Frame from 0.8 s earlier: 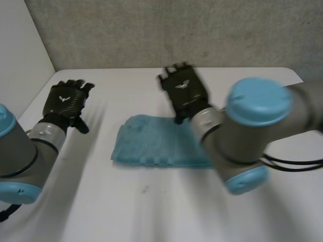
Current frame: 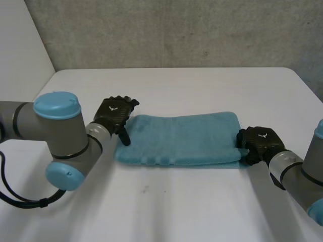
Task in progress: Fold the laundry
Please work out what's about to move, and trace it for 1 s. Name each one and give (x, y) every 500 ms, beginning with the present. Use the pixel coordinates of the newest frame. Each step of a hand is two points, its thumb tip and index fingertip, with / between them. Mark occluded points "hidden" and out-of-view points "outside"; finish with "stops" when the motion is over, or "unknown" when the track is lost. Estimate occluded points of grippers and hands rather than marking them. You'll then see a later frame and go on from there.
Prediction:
blue towel: (181, 141) (181, 138) (153, 143)
left robot hand: (127, 144)/(138, 103) (108, 144)/(117, 100) (104, 123)/(108, 76)
right robot hand: (245, 162)/(239, 145) (241, 126)/(235, 110) (147, 147)/(131, 103)

